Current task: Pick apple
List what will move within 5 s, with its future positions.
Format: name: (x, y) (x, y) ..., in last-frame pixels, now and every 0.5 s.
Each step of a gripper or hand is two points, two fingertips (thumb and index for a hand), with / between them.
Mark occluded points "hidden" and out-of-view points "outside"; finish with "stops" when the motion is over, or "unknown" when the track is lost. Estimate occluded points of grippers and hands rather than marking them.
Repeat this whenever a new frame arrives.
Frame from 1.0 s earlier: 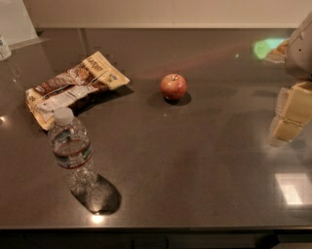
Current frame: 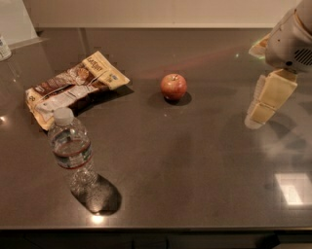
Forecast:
red apple: (174, 87) (174, 87) (174, 87) (174, 87) (174, 87) (174, 87) (174, 87) (173, 87) (173, 86) (174, 75) (175, 59)
robot gripper: (251, 126)/(250, 52) (231, 116)/(236, 50) (211, 107)/(221, 49) (194, 100)/(210, 49) (184, 99)/(203, 53) (176, 103)/(194, 60) (171, 106)/(188, 66) (168, 104)/(180, 73) (168, 99)/(175, 78) (170, 89)/(176, 67) (172, 74)/(177, 50)
human hand: outside outside outside outside outside outside outside outside (169, 17)/(172, 20) (107, 21)/(111, 24) outside

